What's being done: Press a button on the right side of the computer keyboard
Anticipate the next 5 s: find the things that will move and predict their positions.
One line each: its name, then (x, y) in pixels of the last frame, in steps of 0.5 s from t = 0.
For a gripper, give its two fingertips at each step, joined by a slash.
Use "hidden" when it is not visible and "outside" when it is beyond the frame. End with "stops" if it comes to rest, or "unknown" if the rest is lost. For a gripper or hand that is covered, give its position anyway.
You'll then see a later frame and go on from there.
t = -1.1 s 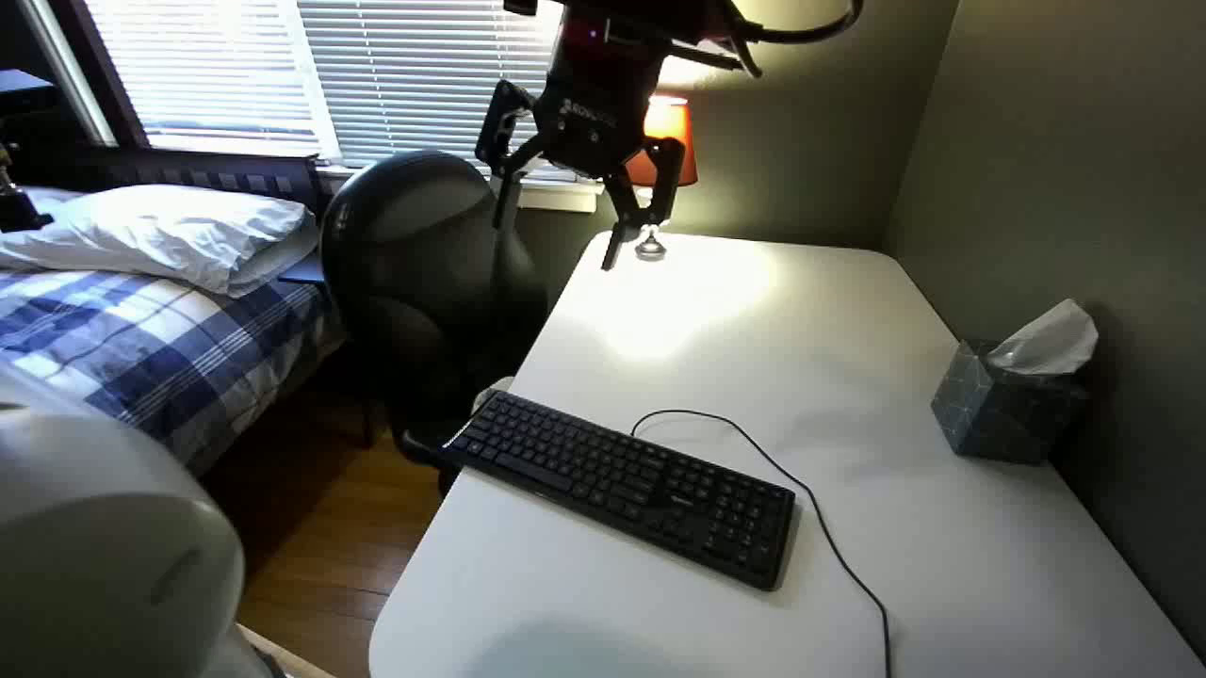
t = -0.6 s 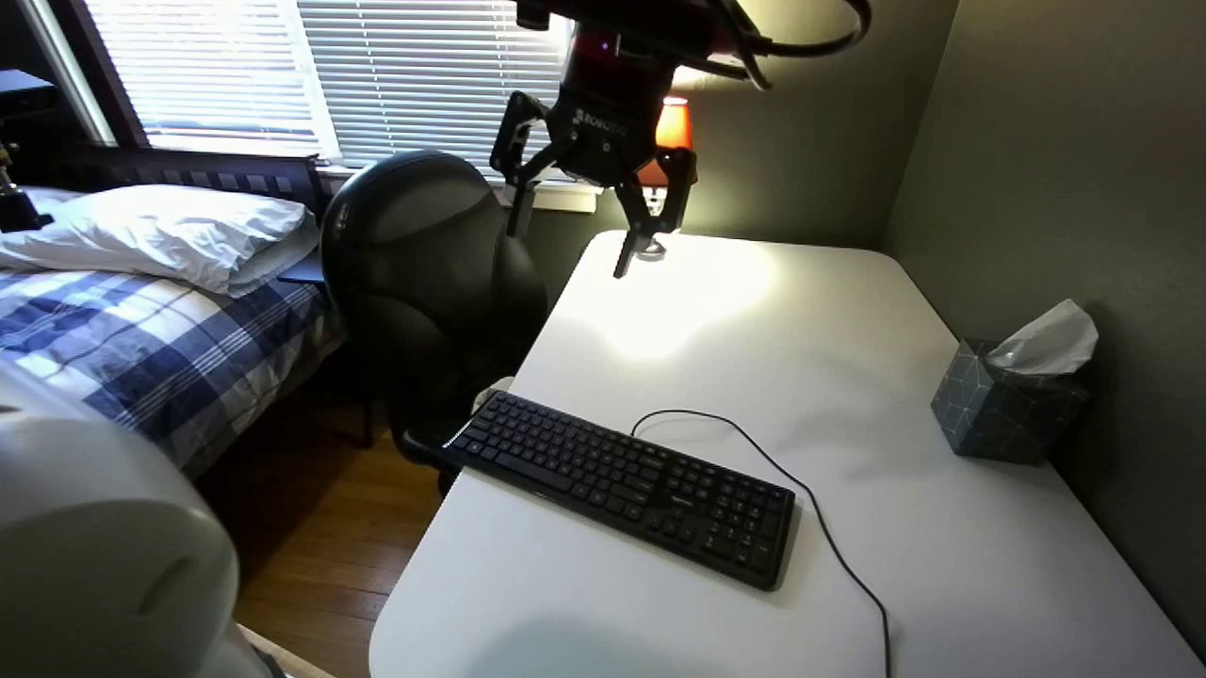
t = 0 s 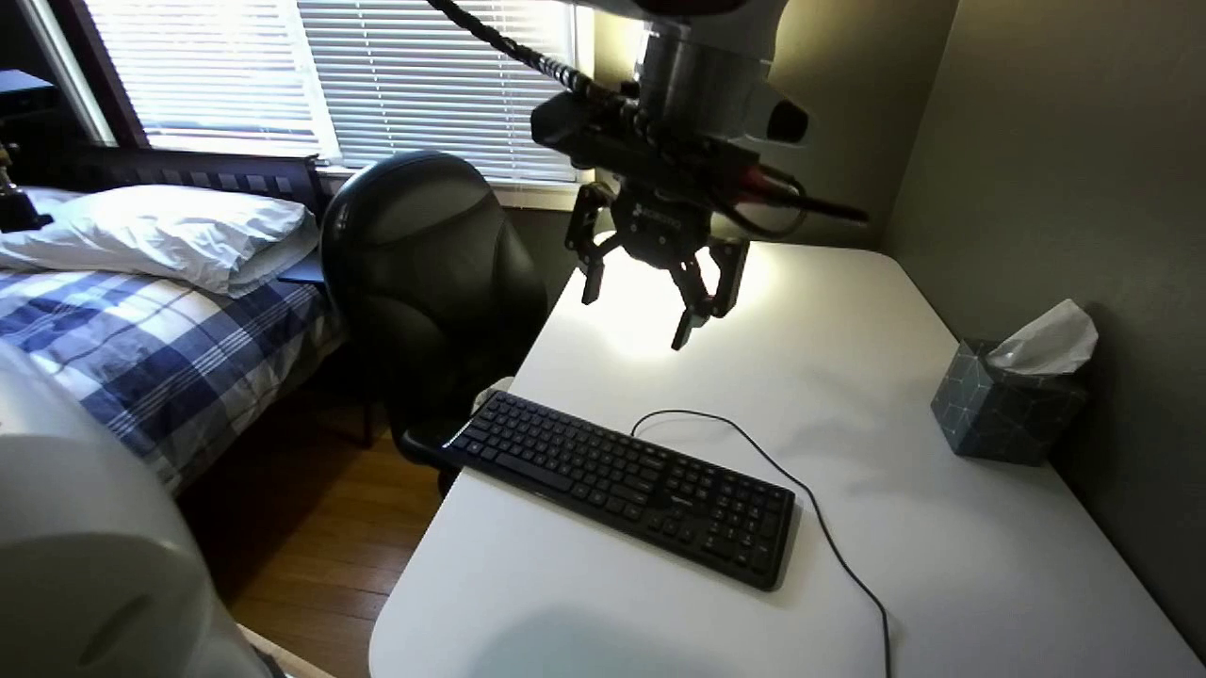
gripper: (678, 345)/(595, 306) (704, 418)/(637, 363) (724, 452)/(668, 395) (731, 473)/(708, 447) (745, 508)/(744, 508) (759, 537)/(758, 537) (747, 539)/(747, 538) (738, 535)/(738, 535) stops

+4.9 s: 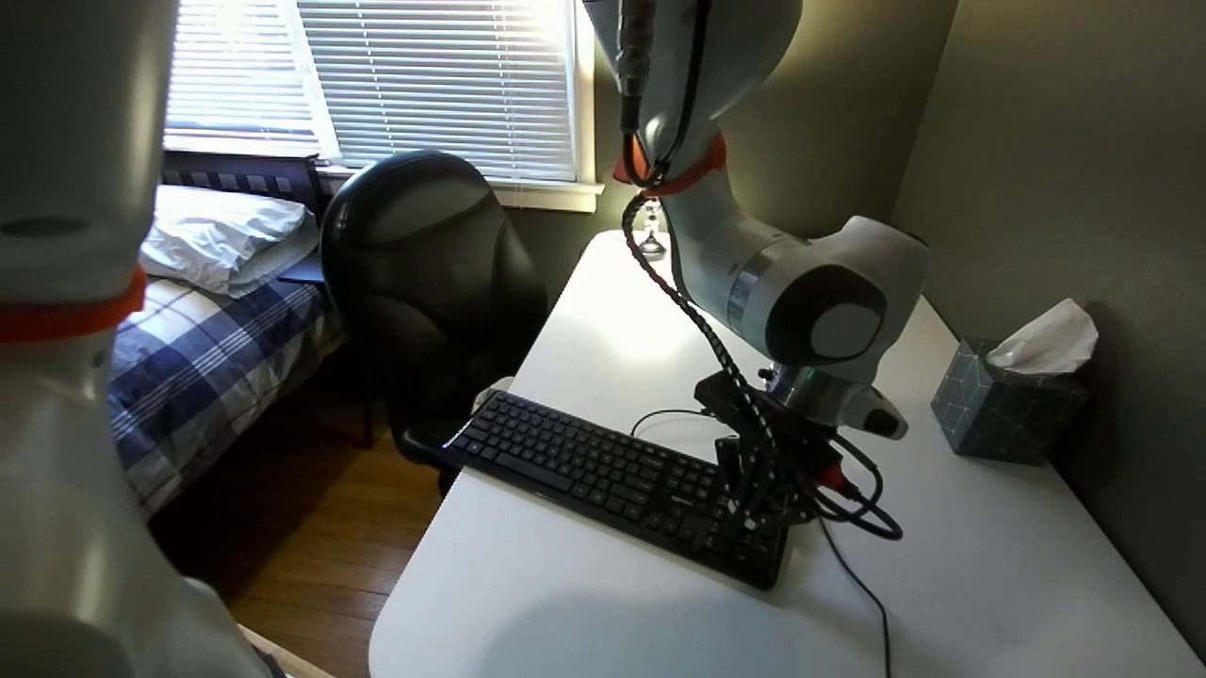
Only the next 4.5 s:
gripper: (735, 537)/(734, 537) (738, 539)/(737, 538) (739, 540)/(738, 540) (742, 542)/(742, 541) (744, 543)/(743, 543) (744, 543)/(744, 543) (747, 540)/(747, 539) (752, 524)/(745, 518) (768, 511)/(722, 473) (783, 487)/(712, 439)

